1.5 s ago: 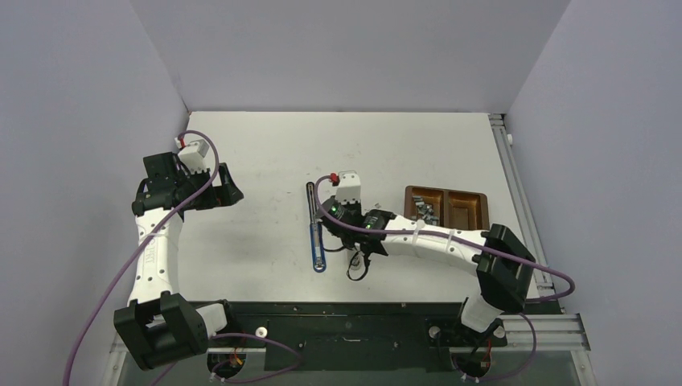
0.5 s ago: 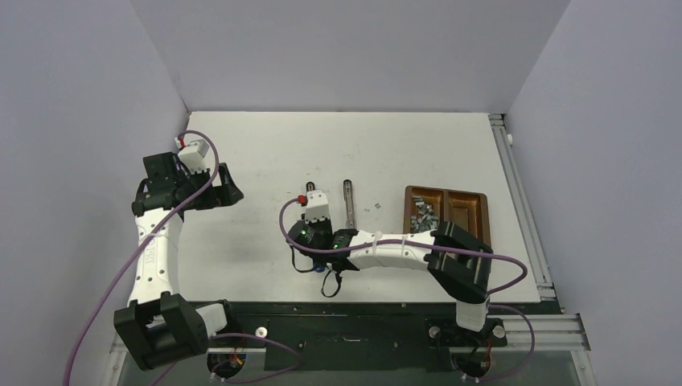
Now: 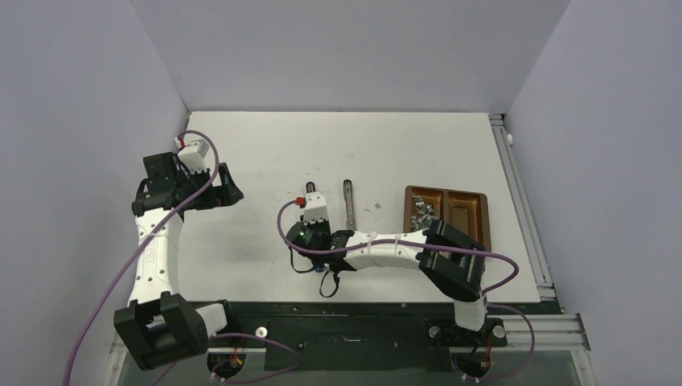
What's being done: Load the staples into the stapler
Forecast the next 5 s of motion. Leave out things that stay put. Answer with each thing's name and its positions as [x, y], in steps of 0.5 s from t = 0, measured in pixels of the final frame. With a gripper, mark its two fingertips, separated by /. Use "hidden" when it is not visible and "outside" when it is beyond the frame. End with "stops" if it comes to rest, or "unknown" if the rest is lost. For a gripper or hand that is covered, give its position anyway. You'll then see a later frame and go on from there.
robot's right gripper: [317, 241]/[318, 240] [320, 241]/[321, 241] [320, 242]/[321, 241] [320, 241]/[321, 241] [319, 242]/[320, 241] [319, 242]/[320, 241] [320, 242]/[321, 241] [320, 243]/[321, 243] [320, 243]/[322, 243] [318, 245]/[325, 242] [313, 237]/[337, 228]

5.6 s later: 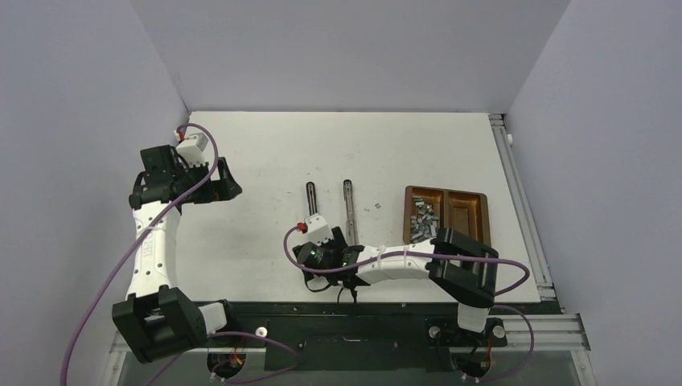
blue stapler: [315, 227] [315, 227] [306, 227] [312, 232] [311, 237] stops
robot's left gripper: [216, 193]/[242, 190] [219, 192]/[246, 190] [226, 188]/[252, 189] [249, 192]/[271, 205] [275, 207]/[281, 235] [293, 202]/[288, 229] [293, 203]/[288, 222] [290, 207]/[288, 212] [299, 202]/[298, 206] [299, 195]/[291, 217] [292, 194]/[285, 217]
robot's right gripper: [317, 273]/[338, 259] [319, 267]/[328, 261] [324, 267]/[327, 265] [333, 271]/[336, 269] [336, 278]/[339, 275] [333, 278]/[336, 276] [333, 277]/[336, 274] [333, 276]/[336, 273] [333, 273]/[336, 270] [328, 269]/[332, 266] [329, 269]/[332, 267]

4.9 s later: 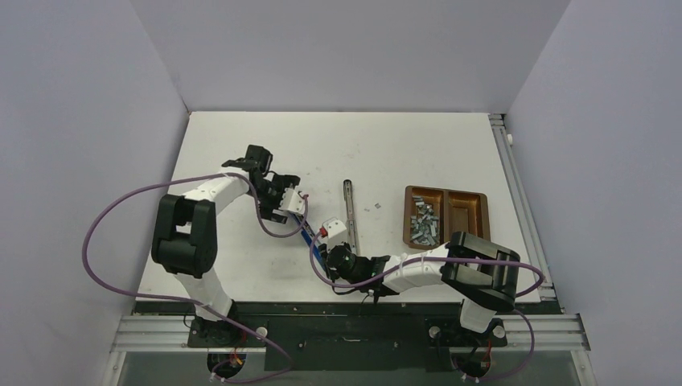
robot's left gripper: [291, 194]/[284, 217] [289, 195]/[283, 210] [289, 197]/[286, 205] [295, 192]/[292, 199] [315, 200]/[311, 207] [319, 222]/[314, 234] [302, 204]/[304, 221] [299, 198]/[304, 217] [319, 206]/[321, 225] [320, 175]/[323, 197] [317, 178]/[316, 200]
robot's right gripper: [329, 269]/[332, 267] [329, 269]/[332, 267] [331, 271]/[334, 268] [330, 270]/[333, 268] [328, 264]/[331, 262] [322, 259]/[325, 257] [318, 264]/[328, 257] [320, 255]/[334, 246] [351, 265]/[366, 259] [357, 266]/[366, 262] [357, 265]/[361, 263]

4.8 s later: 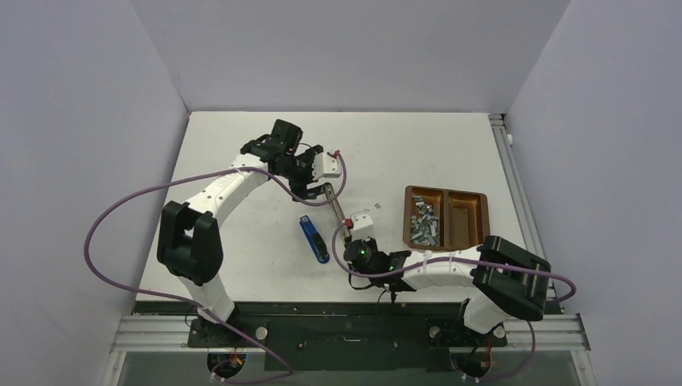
robot's left gripper: [316, 175]/[318, 197] [317, 191]/[314, 212] [326, 194]/[321, 211] [331, 188]/[325, 205] [331, 188]/[324, 205] [329, 193]/[326, 199] [335, 182]/[332, 188] [353, 203]/[349, 209] [349, 213]/[343, 225] [323, 169]/[332, 196] [268, 186]/[291, 198]
robot's right gripper: [357, 263]/[361, 262] [358, 268]/[361, 266] [360, 270]/[363, 268] [362, 270]/[365, 267] [362, 270]/[365, 268] [363, 270]/[366, 268] [361, 268]/[364, 266] [353, 257]/[357, 255] [349, 258]/[357, 254] [341, 256]/[364, 243] [387, 219]/[415, 217]

